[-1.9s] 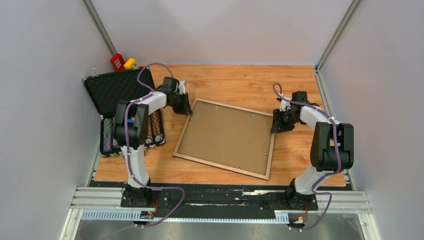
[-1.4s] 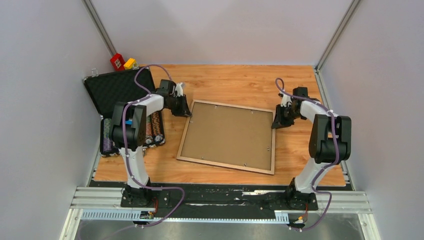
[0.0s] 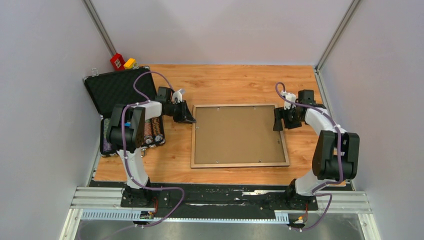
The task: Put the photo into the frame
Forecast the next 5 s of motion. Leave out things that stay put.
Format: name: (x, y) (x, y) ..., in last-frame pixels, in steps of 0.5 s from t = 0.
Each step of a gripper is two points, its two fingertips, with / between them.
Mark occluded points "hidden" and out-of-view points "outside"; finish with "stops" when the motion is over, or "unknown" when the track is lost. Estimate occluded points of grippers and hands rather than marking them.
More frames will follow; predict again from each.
robot's right gripper: (274, 129)/(285, 127) (276, 141)/(285, 139) (276, 140)/(284, 139) (278, 142)/(283, 140) (277, 142)/(283, 140) (277, 142)/(283, 140) (279, 141)/(283, 140) (279, 141)/(283, 140) (275, 138)/(283, 136) (275, 127)/(283, 126) (274, 128)/(280, 127)

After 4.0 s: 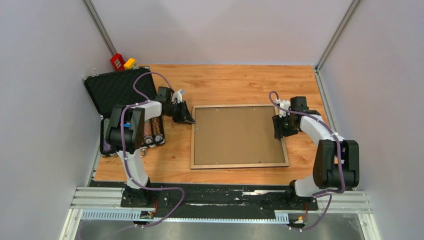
picture frame with sunflower photo: (238, 135) (237, 136) (237, 136) (237, 136) (238, 135) (238, 133) (238, 133) (238, 133) (238, 132) (238, 129) (238, 127)
robot's left gripper: (193, 123)/(195, 123) (193, 123)/(194, 123) (192, 124)/(194, 123) (192, 124)/(194, 123) (192, 122)/(192, 122) (193, 116)/(193, 116) (187, 117)/(196, 116) (190, 122)/(198, 121) (192, 122)/(195, 122) (194, 115)/(197, 115) (196, 109)/(198, 109)
robot's right gripper: (275, 137)/(283, 135) (275, 127)/(283, 126) (275, 128)/(280, 127) (276, 126)/(279, 126) (277, 124)/(279, 124) (276, 121)/(278, 121) (274, 121)/(281, 121) (273, 122)/(280, 122) (275, 122)/(279, 122) stops

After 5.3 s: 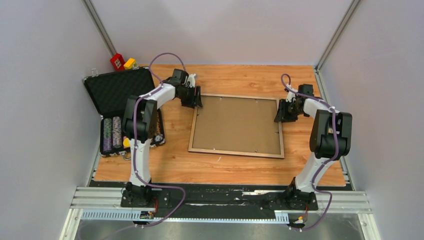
robot's left gripper: (194, 107)/(203, 107) (191, 111)/(200, 113) (191, 112)/(199, 115) (192, 113)/(199, 116) (193, 114)/(198, 116) (195, 114)/(198, 115) (195, 114)/(198, 115) (195, 114)/(198, 115) (192, 113)/(201, 115) (185, 110)/(199, 115) (176, 102)/(191, 109)
robot's right gripper: (275, 120)/(280, 121) (275, 120)/(280, 121) (275, 120)/(280, 121) (275, 121)/(280, 121) (275, 121)/(280, 122) (276, 121)/(280, 122) (276, 121)/(280, 122) (276, 121)/(280, 122) (275, 121)/(281, 122) (272, 120)/(286, 122) (280, 111)/(297, 110)

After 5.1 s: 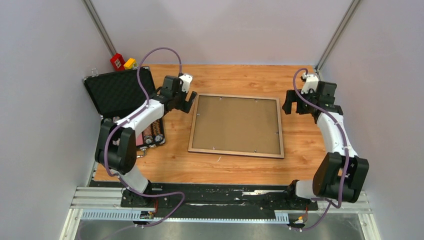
picture frame with sunflower photo: (237, 125) (237, 125) (237, 125) (237, 125) (237, 125) (237, 125) (238, 124) (240, 124) (241, 122) (242, 120) (243, 118)
robot's left gripper: (173, 99)/(188, 106) (161, 90)/(179, 97) (153, 97)/(172, 104) (160, 111)/(177, 121) (165, 114)/(180, 124) (166, 115)/(180, 125) (165, 115)/(180, 125) (174, 118)/(186, 131) (184, 115)/(193, 133) (193, 113)/(196, 133) (207, 115)/(204, 134)
robot's right gripper: (283, 107)/(301, 105) (288, 108)/(308, 107) (282, 110)/(301, 105) (251, 137)/(263, 124) (246, 158)/(252, 143) (248, 161)/(252, 149) (249, 156)/(250, 153) (246, 156)/(247, 154) (243, 153)/(244, 152) (241, 144)/(242, 142) (245, 139)/(246, 138)

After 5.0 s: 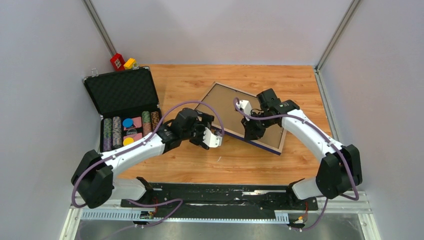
robot's left gripper: (208, 115)/(205, 134) (213, 117)/(210, 129) (215, 120)/(213, 124) (214, 117)/(212, 122) (208, 115)/(207, 120) (205, 106)/(204, 110) (206, 104)/(204, 108) (204, 102)/(203, 106) (202, 101)/(201, 106) (201, 101)/(200, 106) (203, 90)/(200, 111)
robot's right gripper: (246, 139)/(246, 138) (249, 140)/(250, 139) (251, 141)/(253, 138) (252, 133)/(261, 120) (258, 127)/(269, 111) (256, 128)/(266, 110) (255, 127)/(264, 109) (256, 123)/(265, 106) (256, 117)/(259, 111) stops

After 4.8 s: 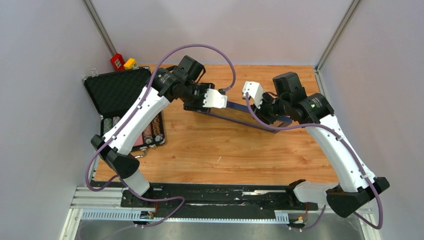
picture frame with sunflower photo: (242, 113) (242, 109) (244, 103) (246, 98) (251, 95) (257, 92) (262, 91) (267, 90) (265, 94) (259, 101) (256, 105)
robot's left gripper: (202, 96)/(200, 109) (194, 79)/(196, 102) (182, 79)/(190, 101) (180, 92)/(189, 112) (180, 95)/(189, 115) (181, 98)/(189, 118) (181, 102)/(190, 121) (182, 103)/(191, 121) (183, 104)/(191, 122) stops
robot's right gripper: (255, 117)/(257, 112) (257, 111)/(259, 107) (262, 102)/(264, 99) (266, 92)/(268, 89) (270, 87)/(272, 85) (278, 84)/(280, 82) (281, 83)/(283, 81) (287, 82)/(289, 81) (285, 87)/(288, 86) (282, 95)/(284, 94) (280, 101)/(282, 101)

